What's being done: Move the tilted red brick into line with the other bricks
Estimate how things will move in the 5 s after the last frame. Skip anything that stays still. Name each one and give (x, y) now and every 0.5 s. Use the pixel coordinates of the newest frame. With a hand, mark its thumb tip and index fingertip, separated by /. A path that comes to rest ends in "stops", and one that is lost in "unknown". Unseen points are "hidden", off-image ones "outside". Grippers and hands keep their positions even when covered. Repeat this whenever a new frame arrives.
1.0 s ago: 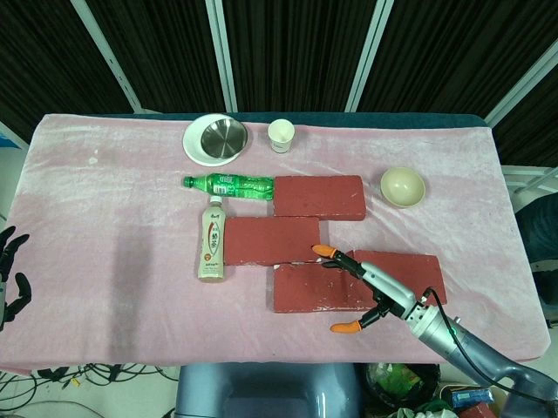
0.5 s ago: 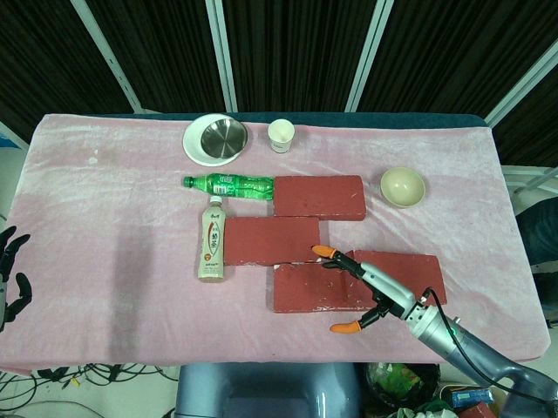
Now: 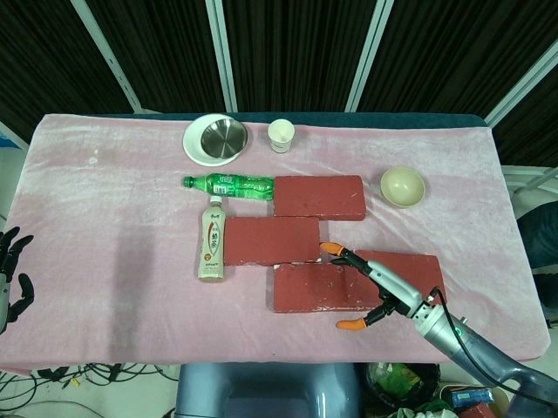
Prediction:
left robot hand: (23, 275)/(32, 237) (23, 275)/(32, 237) (21, 275)/(30, 237) (18, 275)/(27, 236) (18, 275)/(27, 236) (17, 274)/(25, 236) (17, 274)/(25, 236) (16, 274)/(25, 236) stops
right robot hand: (338, 325)/(321, 246) (358, 314)/(340, 239) (410, 305)/(399, 233) (435, 311)/(431, 244) (431, 305)/(429, 241) (416, 306)/(412, 245) (408, 304)/(404, 244) (399, 305)/(394, 246) (393, 305)/(389, 246) (391, 304)/(386, 245) (388, 303)/(385, 243)

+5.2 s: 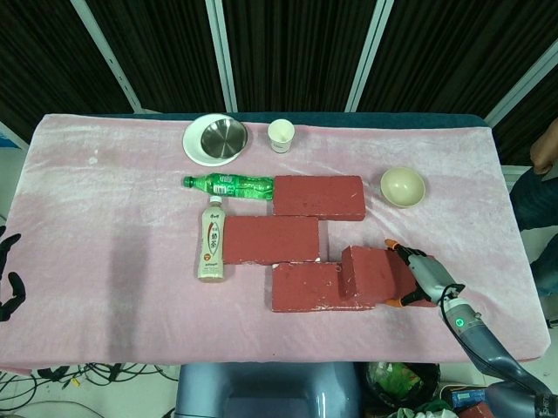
red brick: (391, 276) (391, 272) (413, 247) (406, 234) (385, 233) (378, 233) (375, 234) (371, 235) (369, 236) stops
right robot hand: (386, 302)/(385, 241) (385, 299)/(383, 243) (402, 274)/(398, 218) (392, 260)/(391, 205) (372, 258)/(371, 205) (364, 258)/(362, 206) (361, 258)/(358, 206) (358, 259)/(355, 208) stops

